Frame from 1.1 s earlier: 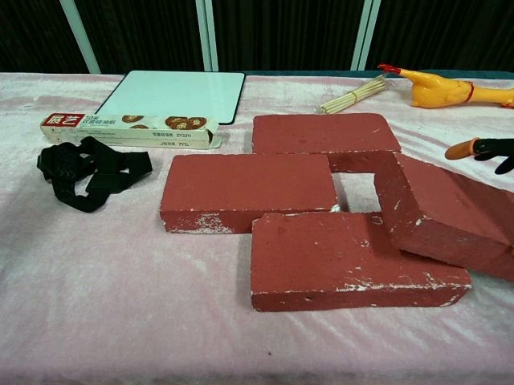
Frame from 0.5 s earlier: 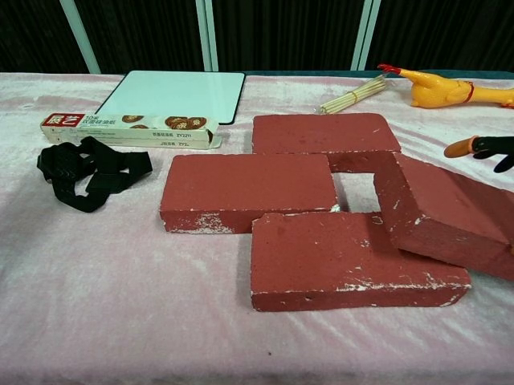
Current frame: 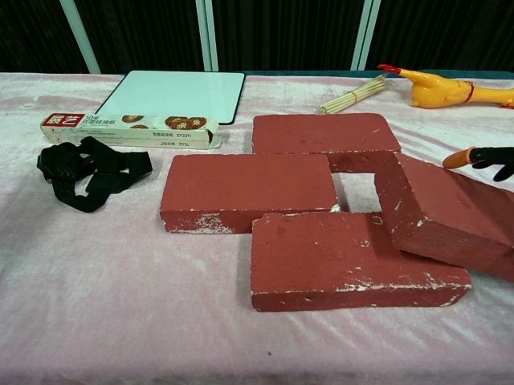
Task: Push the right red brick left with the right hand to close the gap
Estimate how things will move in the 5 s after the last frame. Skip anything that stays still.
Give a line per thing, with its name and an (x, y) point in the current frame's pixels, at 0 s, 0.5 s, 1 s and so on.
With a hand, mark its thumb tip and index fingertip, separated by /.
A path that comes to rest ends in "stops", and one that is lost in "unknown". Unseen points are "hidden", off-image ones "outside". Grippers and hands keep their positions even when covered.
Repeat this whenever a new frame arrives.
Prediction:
red brick: (467, 218) (466, 218) (462, 216) (466, 183) (476, 145) (468, 142) (471, 151) (465, 161) (452, 164) (441, 165) (432, 166)
robot hand with orange fingertips: (512, 263)/(443, 165) (509, 264)/(441, 167) (496, 256)/(438, 167) (501, 218)/(444, 133) (512, 170)/(453, 97) (508, 170)/(440, 97) (510, 179)/(443, 108) (499, 188)/(434, 119) (481, 191)/(420, 122) (468, 192)/(407, 123) (457, 192)/(398, 124)

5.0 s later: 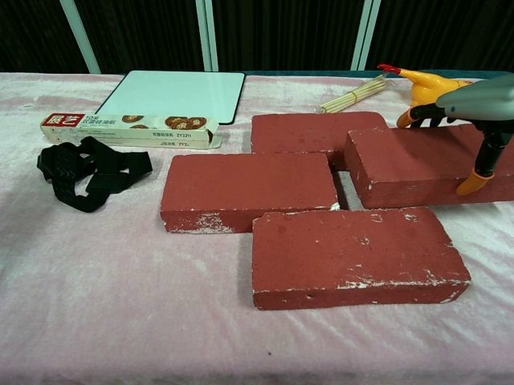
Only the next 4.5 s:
red brick: (432, 166) (423, 167) (420, 167) (417, 170) (415, 169) (414, 171) (413, 175) (410, 186) stops
red brick: (356, 258) (356, 258) (356, 258) (353, 258) (347, 257) (343, 258) stops
red brick: (250, 192) (250, 192) (249, 192) (246, 192) (242, 191) stops
robot hand with orange fingertips: (457, 192)/(398, 124) (443, 192)/(385, 124) (435, 194)/(380, 125) (430, 198)/(374, 130) (424, 198)/(369, 129) (422, 200)/(367, 130) (421, 201)/(367, 132) (416, 197)/(366, 127) (448, 75)/(404, 46) outside

